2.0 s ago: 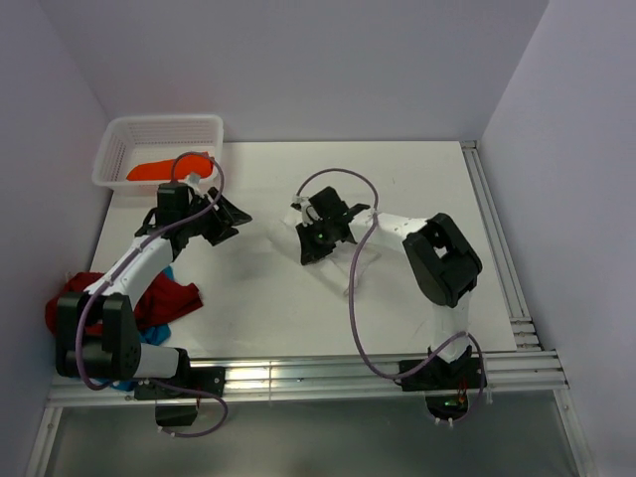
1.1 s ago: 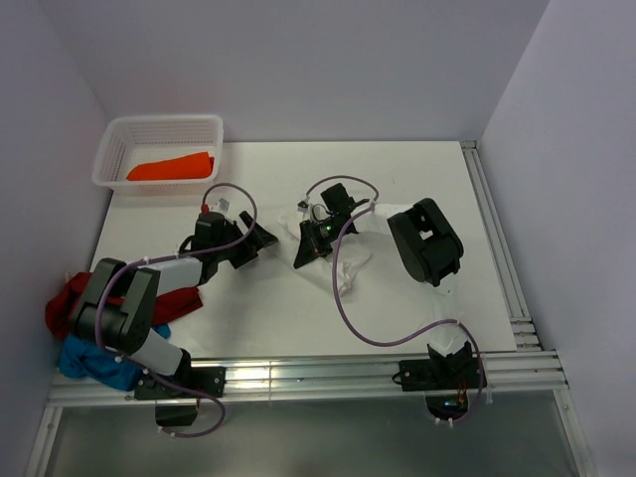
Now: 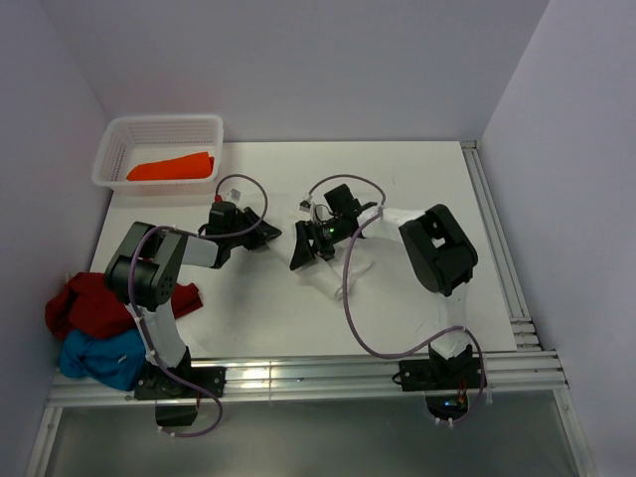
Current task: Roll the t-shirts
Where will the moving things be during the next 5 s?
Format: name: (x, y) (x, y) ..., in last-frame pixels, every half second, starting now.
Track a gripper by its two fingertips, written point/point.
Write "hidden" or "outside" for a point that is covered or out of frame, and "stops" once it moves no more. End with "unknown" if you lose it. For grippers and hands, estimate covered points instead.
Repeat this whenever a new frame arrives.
robot's right gripper: (291, 268)/(303, 267) (309, 273)/(325, 269) (325, 285)/(327, 285) (323, 288)/(328, 289) (338, 278)/(357, 280) (351, 280)/(357, 280) (332, 284)/(333, 284) (337, 290)/(337, 290) (310, 272)/(334, 263) (300, 283)/(322, 262) (293, 279)/(312, 258)

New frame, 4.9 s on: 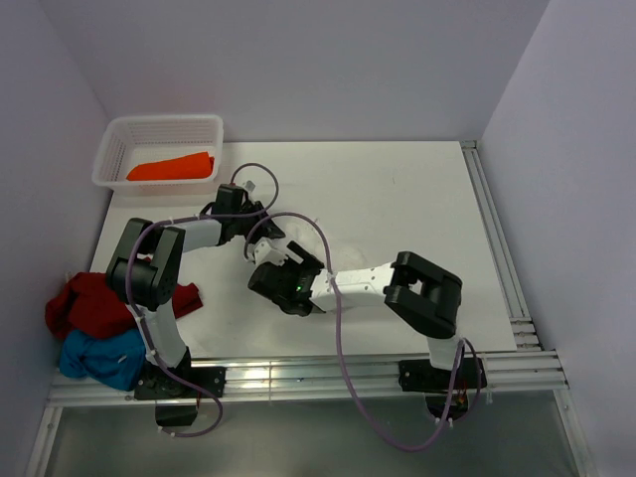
robot's left gripper: (280, 237)/(284, 235) (281, 239)/(284, 236) (282, 239)/(286, 236) (275, 242)/(288, 234) (260, 237)/(280, 224) (266, 250)/(284, 240) (267, 245)/(285, 236) (281, 237)/(282, 237) (280, 238)/(281, 237) (281, 240)/(282, 239) (279, 243)/(280, 242)
robot's right gripper: (293, 278)/(313, 257) (296, 275)/(313, 256) (303, 268)/(310, 259) (306, 270)/(308, 267) (304, 268)/(308, 266) (300, 269)/(303, 269) (300, 270)/(303, 270) (299, 270)/(304, 271) (314, 275)/(330, 273) (345, 286)/(346, 286) (343, 289)/(363, 292)

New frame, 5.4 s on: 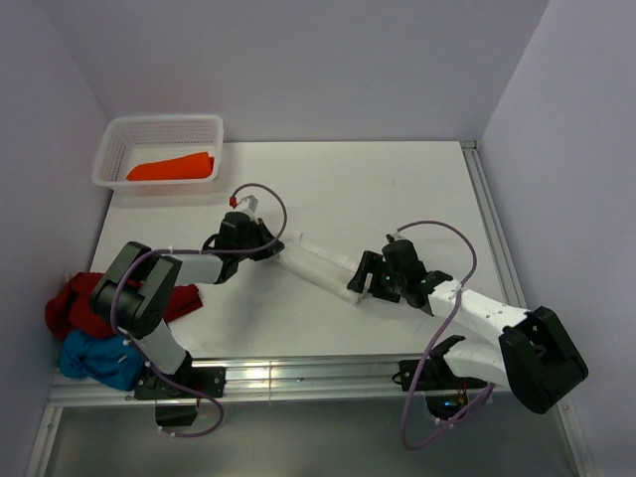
white t-shirt: (319, 267) (316, 262) (313, 259) (309, 256) stops
robot's left gripper: (280, 245)/(281, 245) (277, 244)/(278, 244) (263, 252)/(276, 248) (248, 258)/(263, 251) (256, 252)/(269, 244) (268, 242)/(268, 242) (244, 255)/(262, 242) (255, 243)/(270, 232) (261, 239)/(275, 231) (268, 244)/(274, 240) (272, 242)/(272, 242)
robot's right gripper: (350, 286)/(373, 293) (348, 273)/(362, 280) (352, 270)/(356, 271) stops

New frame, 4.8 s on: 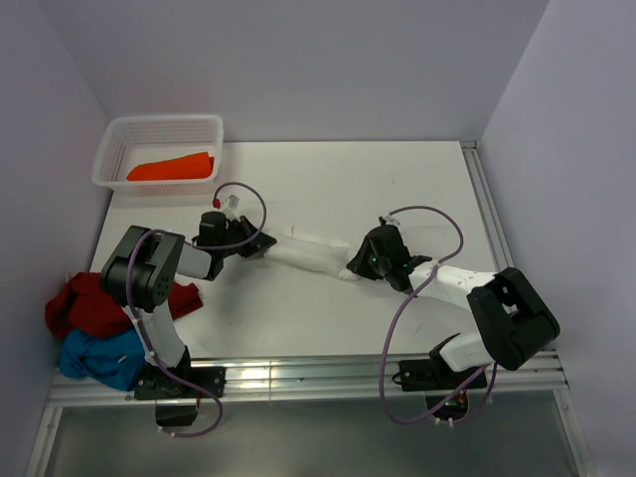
white t-shirt: (310, 255) (303, 255) (293, 248) (278, 224) (258, 192) (239, 171) (245, 170) (289, 186) (315, 192) (305, 189) (285, 187)
white plastic basket: (160, 153) (160, 153) (160, 153) (160, 153) (160, 153) (159, 153) (177, 154) (226, 171) (260, 187) (266, 191) (265, 191)
rolled orange t-shirt: (172, 168) (172, 168) (172, 168) (172, 168) (172, 168) (171, 167) (189, 169) (236, 187) (263, 203) (267, 208) (267, 208)
robot's left gripper: (274, 242)/(275, 241) (261, 238)/(261, 238) (249, 232)/(249, 232) (239, 219)/(239, 219) (203, 160)/(203, 160) (199, 162)/(199, 162) (221, 172)/(221, 172) (276, 202)/(276, 202) (298, 213)/(298, 213) (238, 161)/(238, 161) (210, 155)/(210, 155)
robot's right gripper: (351, 266)/(355, 268) (345, 262)/(349, 264) (336, 254)/(340, 255) (324, 245)/(328, 246) (289, 179)/(293, 180) (263, 178)/(267, 179) (264, 165)/(267, 165) (294, 173)/(298, 173) (343, 170)/(347, 171) (322, 164)/(326, 166) (293, 155)/(296, 156)

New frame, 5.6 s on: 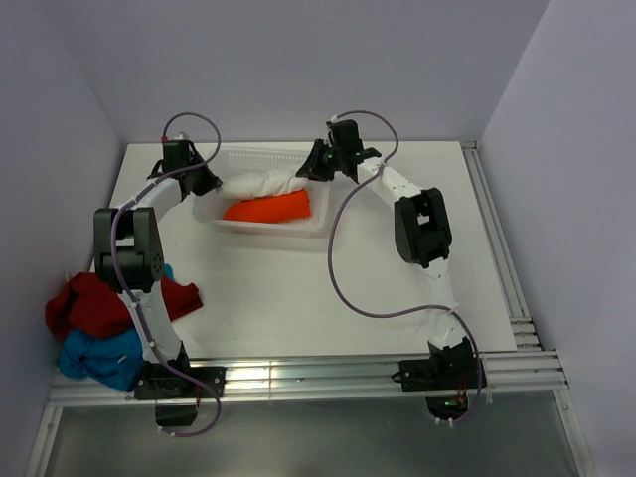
white t-shirt: (262, 185) (265, 194) (262, 207) (264, 213) (270, 217) (274, 218) stops
white plastic basket: (263, 192) (262, 194) (263, 202) (266, 208) (274, 213) (277, 214) stops
rolled orange t-shirt: (268, 208) (264, 215) (257, 226) (262, 234) (272, 239) stops
robot's left gripper: (221, 183)/(221, 183) (228, 188)/(228, 188) (227, 190)/(227, 190) (223, 200)/(226, 199) (218, 197)/(225, 193) (218, 196)/(225, 192) (230, 194)/(237, 191) (249, 207)/(254, 205) (241, 193)/(253, 188) (221, 225)/(248, 212) (233, 262)/(259, 253)
robot's right gripper: (297, 176)/(300, 177) (299, 194)/(303, 195) (293, 213)/(297, 214) (296, 215)/(307, 218) (303, 216)/(320, 219) (312, 210)/(332, 212) (314, 203)/(318, 203) (315, 213)/(317, 213) (315, 196)/(326, 198) (339, 220)/(368, 224) (356, 254)/(385, 256)

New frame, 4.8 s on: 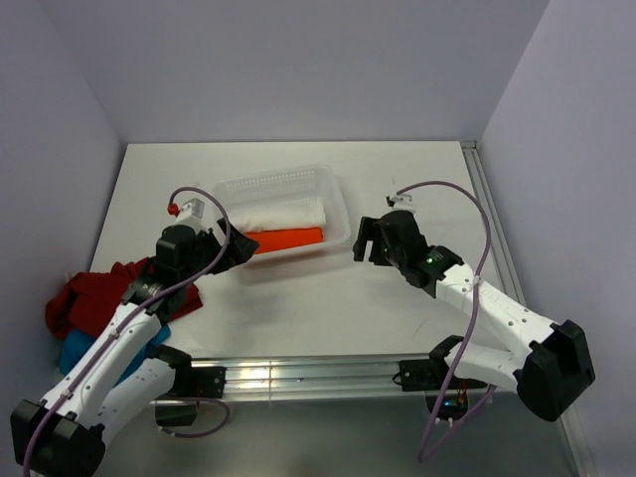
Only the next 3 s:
white t-shirt: (276, 218) (272, 211) (251, 176) (242, 155) stops
white plastic basket: (280, 214) (275, 206) (251, 172) (241, 153) stops
rolled orange t-shirt: (276, 241) (273, 233) (253, 195) (236, 172) stops
robot's left gripper: (232, 253)/(257, 243) (238, 279)/(263, 267) (204, 230)/(224, 210) (188, 207)/(208, 185) (198, 230)/(217, 213) (197, 250)/(219, 239) (199, 262)/(221, 251)
robot's right gripper: (355, 247)/(384, 249) (347, 254)/(375, 254) (294, 201)/(319, 200) (294, 206)/(321, 204) (327, 219)/(355, 216) (359, 246)/(387, 243) (366, 254)/(393, 252)

